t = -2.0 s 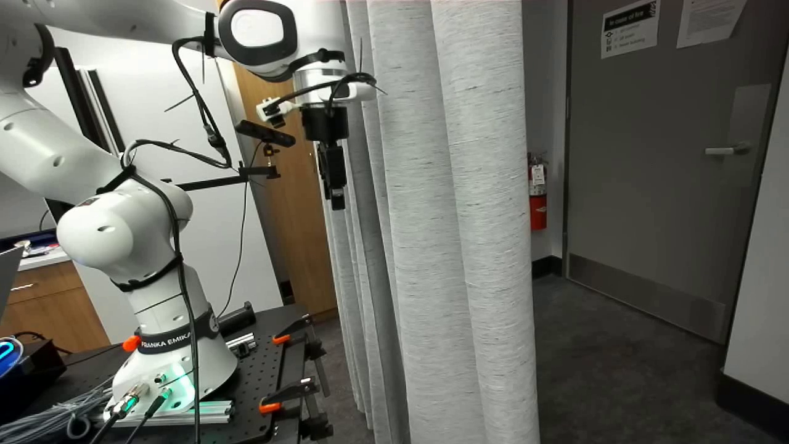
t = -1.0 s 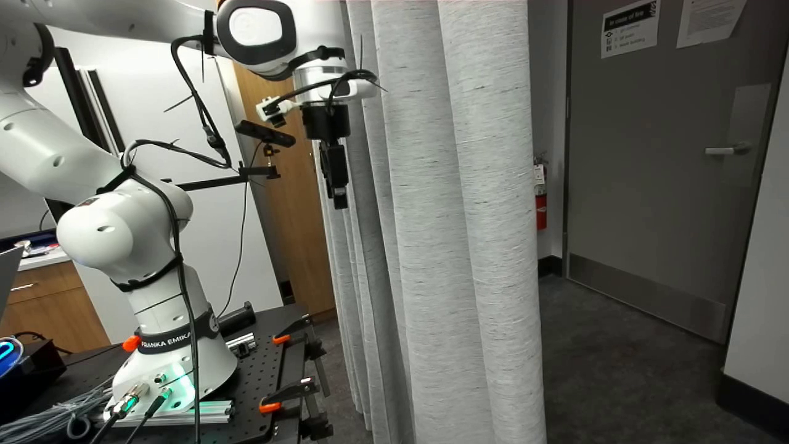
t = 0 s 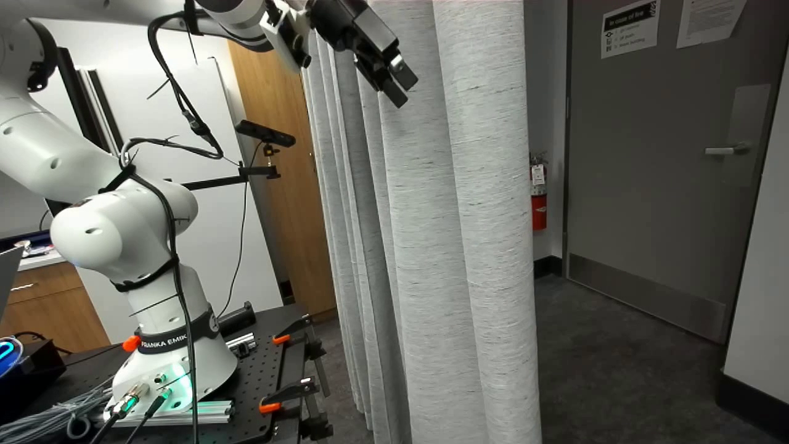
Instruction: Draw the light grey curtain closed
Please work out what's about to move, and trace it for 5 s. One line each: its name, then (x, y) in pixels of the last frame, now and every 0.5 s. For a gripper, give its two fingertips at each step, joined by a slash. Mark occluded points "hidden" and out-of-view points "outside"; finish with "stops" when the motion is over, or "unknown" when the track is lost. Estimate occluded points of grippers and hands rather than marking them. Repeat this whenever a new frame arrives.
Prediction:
light grey curtain: (436, 215) (436, 215) (436, 215) (439, 215) (440, 215) (441, 215) (442, 215) (444, 215) (456, 215) (420, 217) (432, 215)
gripper: (412, 85)/(404, 103) (414, 84)/(406, 103) (430, 49)/(422, 75) outside outside outside outside outside outside outside outside

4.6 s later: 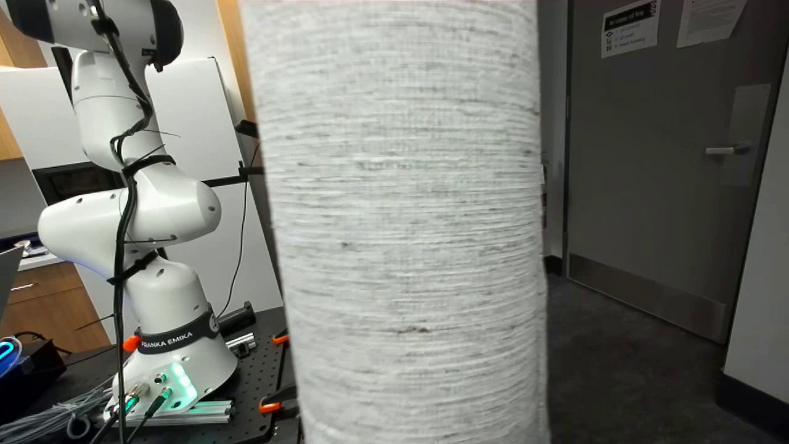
light grey curtain: (409, 217) (438, 215) (452, 208) (520, 216) (447, 218) (470, 211) (478, 209) (548, 215) (528, 214) (514, 212) (524, 213)

